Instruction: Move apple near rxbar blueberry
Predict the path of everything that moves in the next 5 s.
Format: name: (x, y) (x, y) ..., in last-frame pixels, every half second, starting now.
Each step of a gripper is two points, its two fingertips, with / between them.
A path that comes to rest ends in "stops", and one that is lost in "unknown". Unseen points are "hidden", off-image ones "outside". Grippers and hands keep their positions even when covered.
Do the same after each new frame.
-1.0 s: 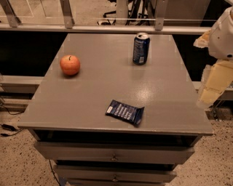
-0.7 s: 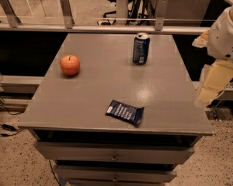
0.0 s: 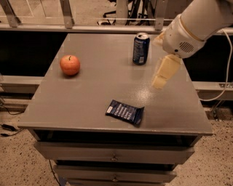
red apple: (70, 65) (70, 65) (70, 65) (70, 65) (70, 65) (70, 65) (70, 65) (70, 65) (70, 65) (78, 62) (99, 53)
robot gripper: (156, 87)/(153, 43) (123, 79)/(127, 35) (105, 73)/(113, 32) (94, 70)/(105, 32) (83, 69)/(96, 33) (72, 69)/(87, 36) (66, 71)/(81, 40) (63, 73)/(76, 45) (63, 69)/(71, 54) (71, 67)/(79, 50) (92, 59)/(100, 42)

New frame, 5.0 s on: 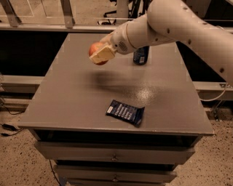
red apple: (99, 53) (112, 66) (125, 78) (134, 86) (137, 88) (138, 89) (139, 90) (140, 90) stops
robot gripper: (92, 59)/(100, 42) (104, 71)/(113, 53) (116, 84)/(125, 65) (125, 93)/(135, 73) (127, 94)/(138, 75) (128, 95)/(140, 76) (129, 96)/(141, 76) (128, 99)/(145, 75) (126, 108)/(155, 68) (132, 105)/(162, 67) (151, 99)/(184, 62)

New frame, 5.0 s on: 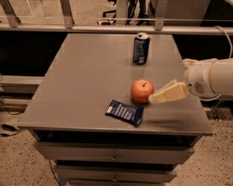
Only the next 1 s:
robot gripper: (151, 99)/(184, 62) (166, 98)/(201, 61) (169, 94)/(202, 58)

